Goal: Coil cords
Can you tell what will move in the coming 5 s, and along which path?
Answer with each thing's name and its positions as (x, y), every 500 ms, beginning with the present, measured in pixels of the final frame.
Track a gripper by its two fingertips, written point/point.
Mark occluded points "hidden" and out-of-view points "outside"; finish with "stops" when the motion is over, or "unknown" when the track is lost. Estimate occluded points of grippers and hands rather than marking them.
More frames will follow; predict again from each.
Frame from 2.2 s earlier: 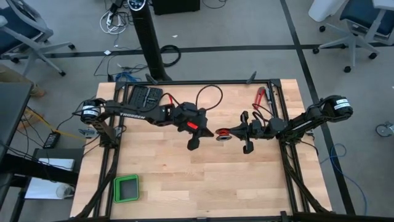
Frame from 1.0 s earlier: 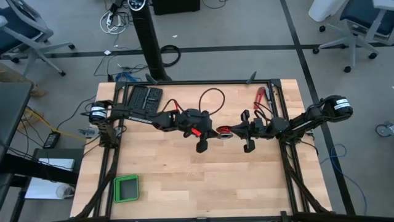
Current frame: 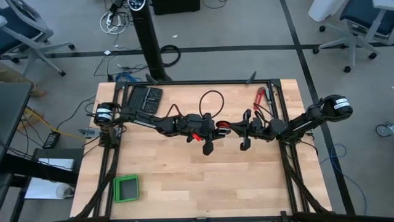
spool of red wire: (223, 128) (223, 129) (223, 131) (223, 134) (224, 137) (219, 142) (216, 147) (221, 156) (225, 158) (220, 155) (218, 148)
robot's left gripper: (225, 136)/(225, 136) (225, 137)/(226, 140) (220, 141)/(220, 144) (217, 141)/(217, 144) (210, 131)/(210, 134) (209, 135)/(209, 137) (199, 144)/(199, 144) (191, 139)/(191, 140) (191, 142)/(191, 142) stops
robot's right gripper: (228, 125)/(228, 125) (228, 126)/(228, 126) (228, 126)/(228, 126) (230, 129)/(230, 129) (228, 134)/(228, 134) (221, 137)/(221, 137) (221, 143)/(221, 143) (220, 151)/(220, 151) (228, 151)/(228, 151) (220, 151)/(220, 151) (219, 143)/(219, 143)

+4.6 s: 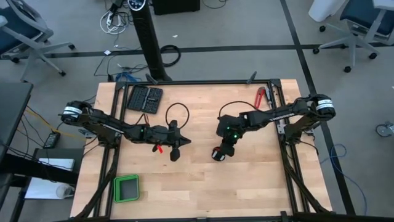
spool of red wire: (219, 154) (217, 146) (219, 151) (221, 156) (217, 157) (214, 157) (211, 156) (211, 155) (211, 147) (206, 143) (201, 135)
robot's left gripper: (191, 142)/(191, 142) (191, 143)/(191, 144) (191, 143)/(191, 144) (192, 143)/(192, 143) (201, 145)/(201, 148) (205, 143)/(205, 150) (206, 141)/(205, 148) (205, 143)/(205, 143) (201, 151)/(201, 151) (200, 149)/(200, 149) (201, 142)/(201, 142)
robot's right gripper: (220, 149)/(220, 149) (219, 142)/(219, 141) (221, 145)/(221, 145) (227, 152)/(227, 152) (218, 152)/(218, 152) (215, 151)/(214, 151) (212, 150)/(212, 150) (212, 150)/(212, 150) (213, 142)/(213, 142) (207, 138)/(207, 138) (203, 130)/(203, 130)

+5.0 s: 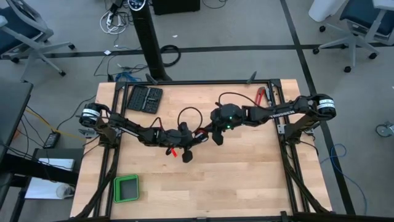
spool of red wire: (201, 135) (202, 137) (204, 138) (206, 140) (207, 140) (207, 142) (206, 144) (204, 145) (202, 142) (199, 137) (200, 134)
robot's left gripper: (201, 142)/(201, 142) (201, 143)/(201, 143) (204, 147)/(204, 147) (203, 148)/(204, 150) (202, 148)/(203, 151) (198, 142)/(199, 145) (197, 140)/(197, 143) (197, 140)/(197, 142) (197, 145)/(197, 145) (199, 149)/(199, 149) (203, 148)/(203, 148)
robot's right gripper: (203, 130)/(203, 130) (204, 131)/(204, 131) (207, 135)/(207, 135) (208, 135)/(208, 135) (209, 136)/(209, 136) (211, 138)/(211, 138) (209, 140)/(209, 140) (207, 141)/(207, 141) (205, 136)/(205, 136) (203, 133)/(203, 133) (204, 130)/(204, 130)

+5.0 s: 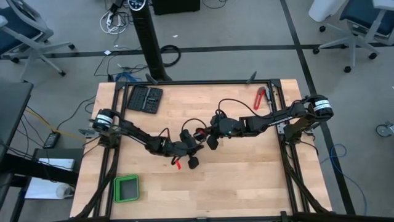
spool of red wire: (200, 134) (200, 136) (203, 138) (205, 139) (206, 142) (207, 143) (207, 146) (208, 148) (214, 149) (220, 150) (219, 152)
robot's left gripper: (203, 148)/(203, 148) (206, 148)/(206, 148) (205, 149)/(205, 151) (203, 150)/(203, 153) (198, 145)/(199, 148) (199, 145)/(199, 147) (198, 145)/(199, 147) (197, 146)/(198, 148) (197, 145)/(197, 147) (195, 144)/(195, 147) (193, 144)/(193, 147)
robot's right gripper: (204, 130)/(204, 130) (203, 131)/(203, 131) (204, 134)/(204, 134) (207, 136)/(207, 135) (207, 139)/(207, 138) (208, 139)/(208, 139) (211, 144)/(211, 142) (211, 143)/(211, 140) (213, 141)/(213, 138) (220, 140)/(220, 137) (219, 144)/(220, 141)

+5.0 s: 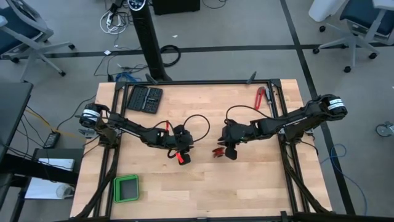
robot's left gripper: (193, 144)/(193, 147) (192, 144)/(193, 147) (200, 148)/(199, 152) (176, 143)/(175, 147) (167, 146)/(166, 148) (168, 141)/(167, 144) (162, 137)/(161, 140) (158, 139)/(157, 142) (154, 136)/(154, 139) stops
robot's right gripper: (219, 143)/(219, 141) (219, 141)/(219, 138) (230, 136)/(229, 133) (241, 144)/(240, 141) (242, 148)/(241, 146) (243, 150)/(242, 148) (243, 149)/(243, 147) (249, 143)/(248, 141) (249, 142)/(248, 140) stops

